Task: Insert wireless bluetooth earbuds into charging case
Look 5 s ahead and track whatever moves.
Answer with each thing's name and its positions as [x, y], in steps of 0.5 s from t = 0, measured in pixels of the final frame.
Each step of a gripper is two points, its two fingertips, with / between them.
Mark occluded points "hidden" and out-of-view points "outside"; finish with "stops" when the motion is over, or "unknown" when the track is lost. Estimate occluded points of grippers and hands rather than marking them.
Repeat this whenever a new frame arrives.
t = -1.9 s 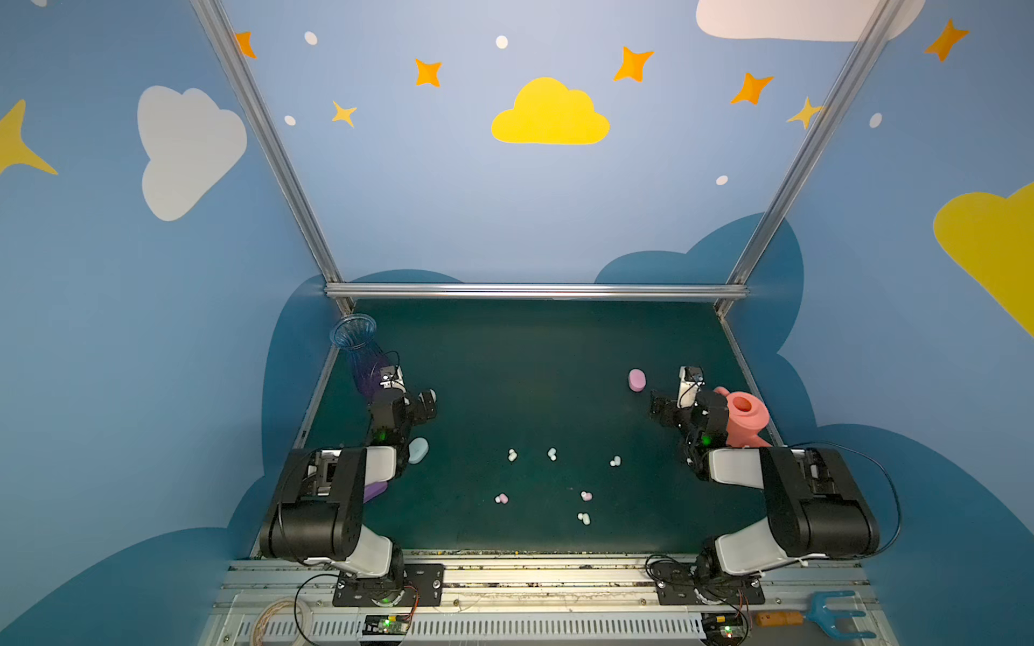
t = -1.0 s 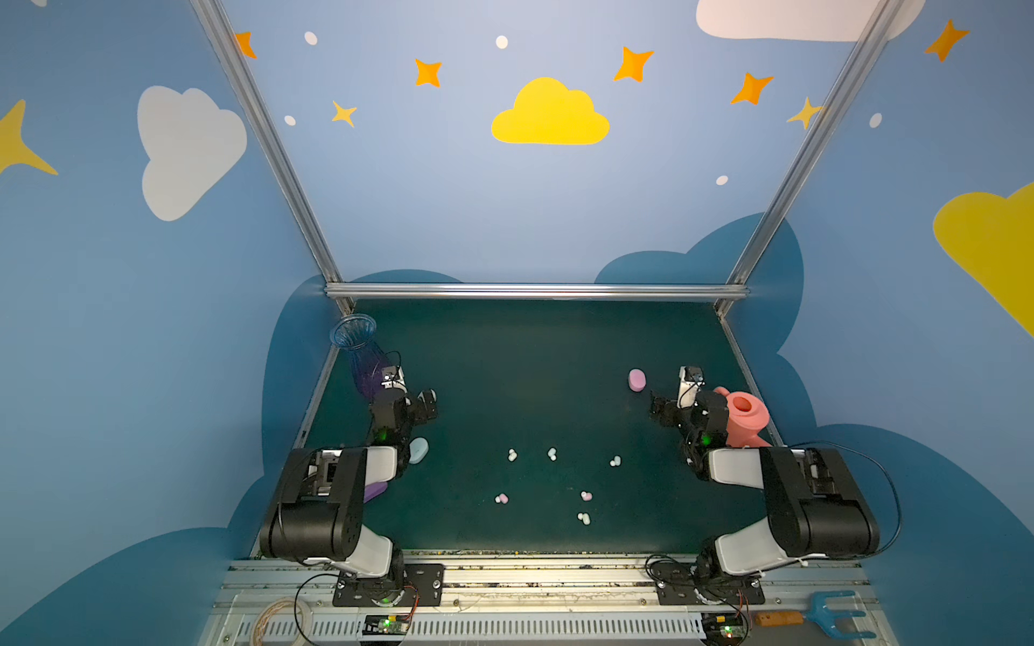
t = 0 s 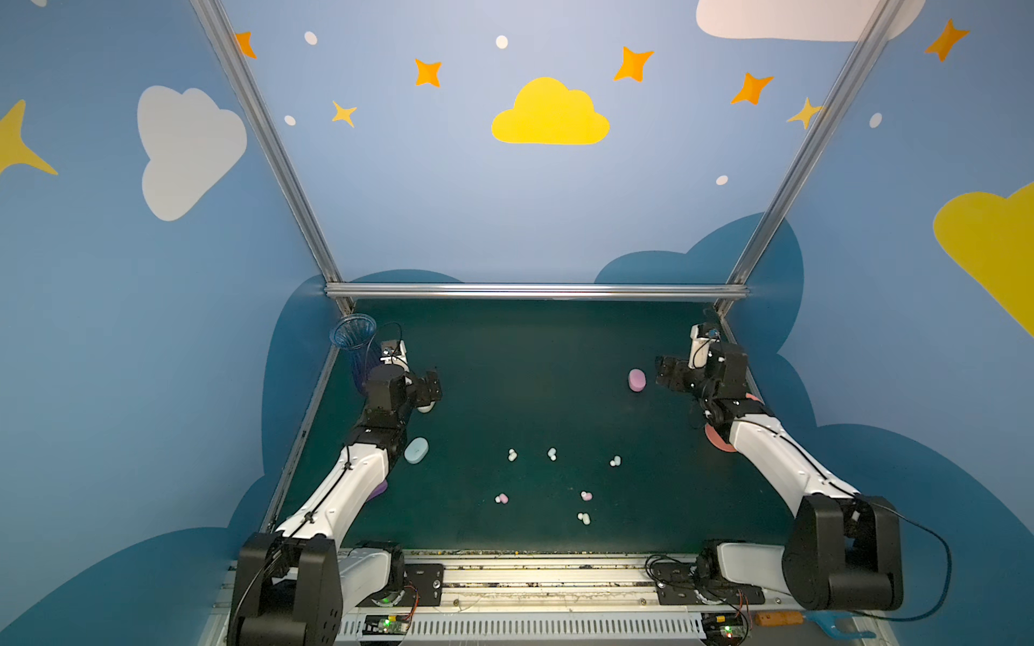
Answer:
left gripper: [427, 376]/[436, 375] [448, 375]/[459, 373] [452, 375]/[463, 374] [454, 375]/[465, 375] [454, 375]/[465, 375] [455, 374]/[466, 374] [456, 373]/[468, 373] [457, 373]/[469, 373] [457, 373]/[469, 373] [458, 373]/[469, 373] [467, 376]/[477, 376]
right gripper: [656, 360]/[669, 357] [625, 375]/[640, 370] [624, 375]/[642, 371] [625, 373]/[645, 370] [629, 369]/[649, 366] [633, 362]/[653, 366] [632, 356]/[655, 368] [628, 357]/[654, 373] [626, 361]/[653, 376] [633, 364]/[653, 377] [635, 367]/[653, 380]

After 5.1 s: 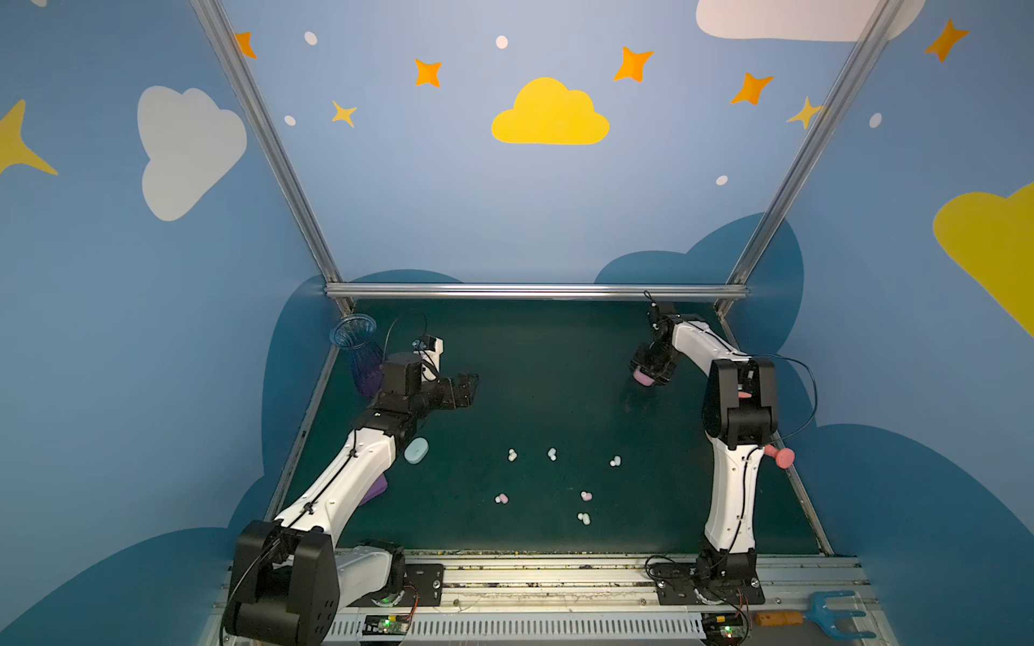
pink charging case: [643, 376] [616, 389] [596, 401] [585, 414] [577, 425] stops
left gripper: [469, 376]/[478, 376] [525, 409]/[532, 413] [568, 440]/[574, 448] stops
right gripper: [635, 368]/[653, 381] [607, 383]/[624, 394] [589, 393]/[599, 408] [581, 407]/[589, 419] [573, 419]/[580, 430] [572, 423]/[578, 435] [572, 423]/[578, 436] [572, 423]/[579, 438] [575, 422]/[582, 439] [588, 424]/[594, 437] [592, 428]/[597, 439]

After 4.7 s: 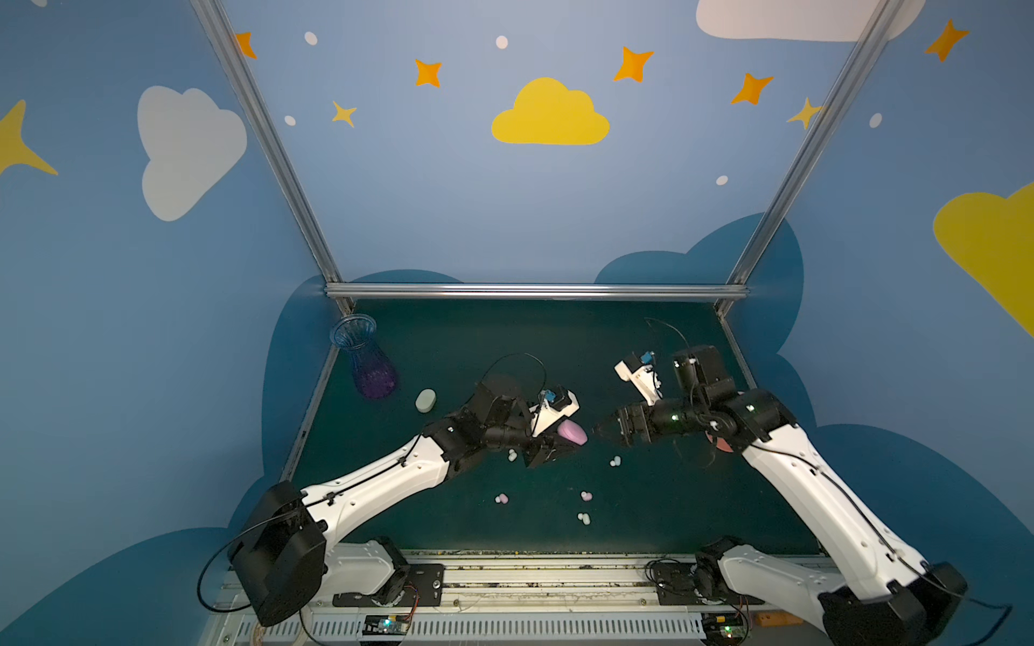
pink charging case: [572, 431] [574, 432] [576, 433] [579, 431] [582, 428] [560, 423] [538, 418] [530, 417] [526, 415] [520, 415] [514, 415]
left gripper: [567, 434]/[577, 444] [572, 436]/[581, 446] [577, 437]/[585, 448] [578, 438]/[586, 450] [577, 439]/[586, 451] [556, 434]/[566, 444] [535, 430]/[546, 438] [527, 428]/[539, 435] [523, 427]/[535, 433] [518, 427]/[531, 434] [512, 428]/[527, 434]
right gripper: [595, 425]/[599, 436] [590, 431]/[595, 442] [585, 437]/[591, 448] [588, 429]/[594, 440] [596, 412]/[601, 423] [591, 451]/[596, 462] [585, 489]/[591, 501] [568, 501]/[580, 508] [555, 491]/[572, 497] stops

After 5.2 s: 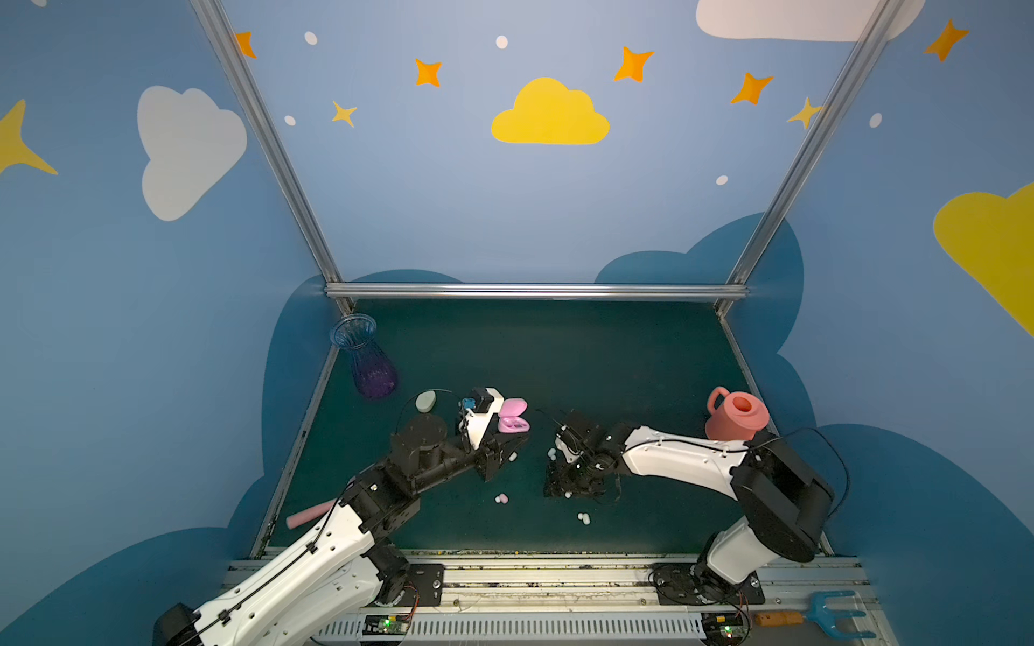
pink charging case: [512, 417] [509, 415] [499, 415] [496, 417] [496, 418] [496, 418] [496, 418] [497, 418] [506, 421] [523, 422] [555, 412]
pink earbud: [567, 493] [559, 493] [561, 493] [561, 493] [559, 493] [559, 493] [559, 493] [560, 493] hidden [588, 439] [599, 425]
left gripper: [511, 428]/[525, 436] [509, 428]/[523, 434] [501, 428]/[515, 434] [498, 430]/[512, 436] [498, 430]/[512, 436] [498, 430]/[512, 436] [498, 430]/[512, 436] [499, 431]/[513, 437] [505, 432]/[520, 439] [521, 433]/[534, 439] [553, 423]/[565, 432]
right gripper: [546, 493]/[565, 497] [540, 491]/[561, 496] [553, 489]/[570, 494] [549, 489]/[569, 494] [549, 493]/[567, 496] [551, 493]/[565, 494] [553, 493]/[564, 494] [555, 491]/[564, 493] [566, 481]/[573, 483] [580, 448]/[585, 452] [596, 422]/[599, 426]

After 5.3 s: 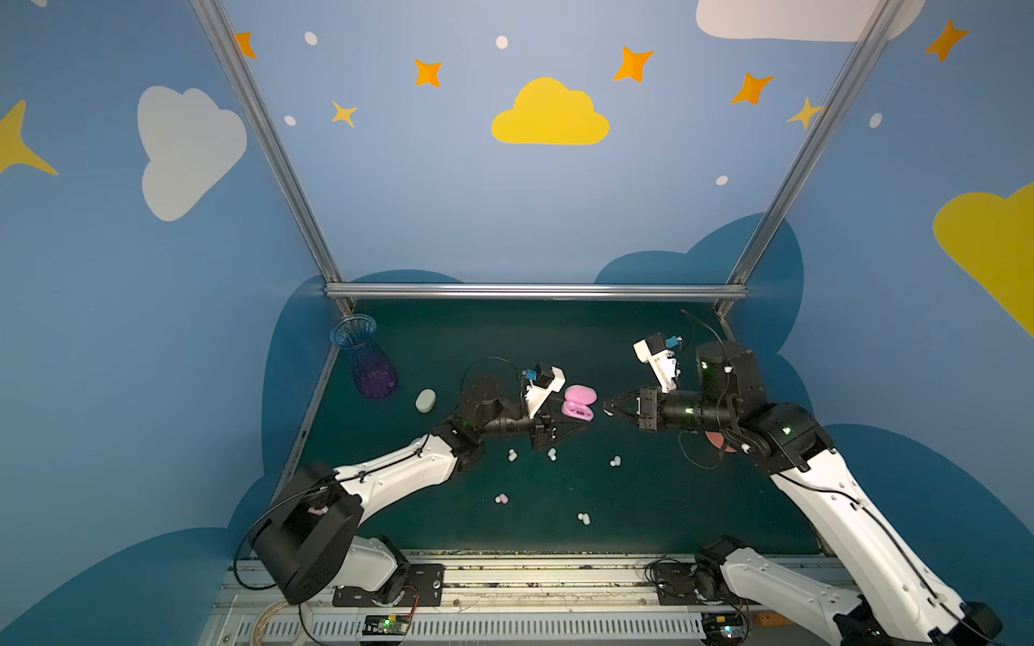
pink charging case: [578, 404] [591, 410] [592, 415] [592, 414] [593, 413] [593, 413] [581, 408] [565, 401] [555, 406] [556, 421] [557, 425]
left gripper: [577, 415]/[588, 425] [588, 421]/[597, 432] [589, 425]/[599, 436] [588, 426]/[599, 436] [588, 426]/[599, 436] [588, 425]/[599, 436] [577, 417]/[588, 428] [563, 408]/[574, 418] [553, 411]/[565, 421] [554, 425]/[566, 436] [556, 430]/[567, 441]
right gripper: [606, 409]/[607, 413] [601, 409]/[603, 415] [599, 410]/[600, 416] [599, 414]/[601, 419] [597, 416]/[598, 422] [597, 415]/[599, 421] [592, 420]/[594, 425] [586, 426]/[587, 431] [578, 430]/[579, 434] [569, 430]/[571, 434] [565, 428]/[566, 433]

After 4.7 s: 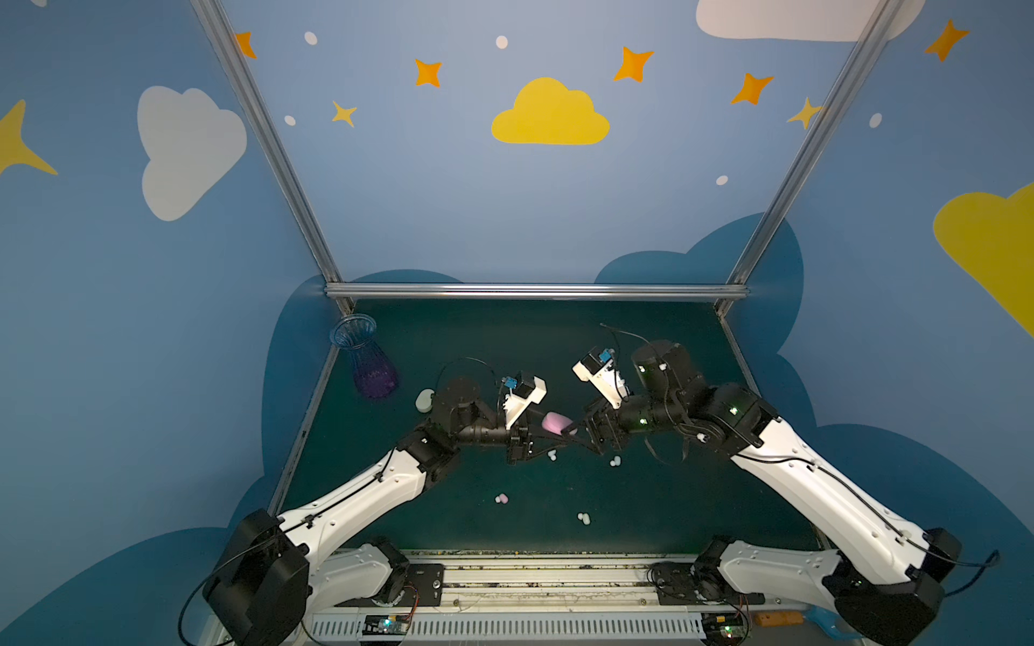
pink charging case: [557, 425] [556, 425] [561, 423] [535, 406] [497, 372] [483, 362] [482, 360] [482, 358] [481, 357] [481, 357] [473, 354]
pink earbud: hidden hidden [559, 430] [537, 414] [498, 380] [485, 370] [484, 368] [484, 366] [483, 365] [483, 365] [476, 361]
left gripper: [556, 430]/[567, 441] [556, 430]/[567, 441] [557, 436]/[569, 447] [534, 419]/[545, 429] [497, 384]/[510, 390] [485, 373]/[498, 379] [484, 371]/[497, 377] [484, 370]/[497, 375] [483, 368]/[496, 373] [483, 368]/[496, 373] [476, 364]/[489, 369]
right gripper: [565, 430]/[567, 434] [564, 426]/[565, 431] [569, 407]/[570, 412] [569, 416]/[571, 421] [541, 497]/[548, 502] [493, 516]/[504, 524] [495, 506]/[507, 515] [497, 497]/[510, 506] [499, 487]/[512, 497] [499, 480]/[511, 491] [496, 479]/[507, 486]

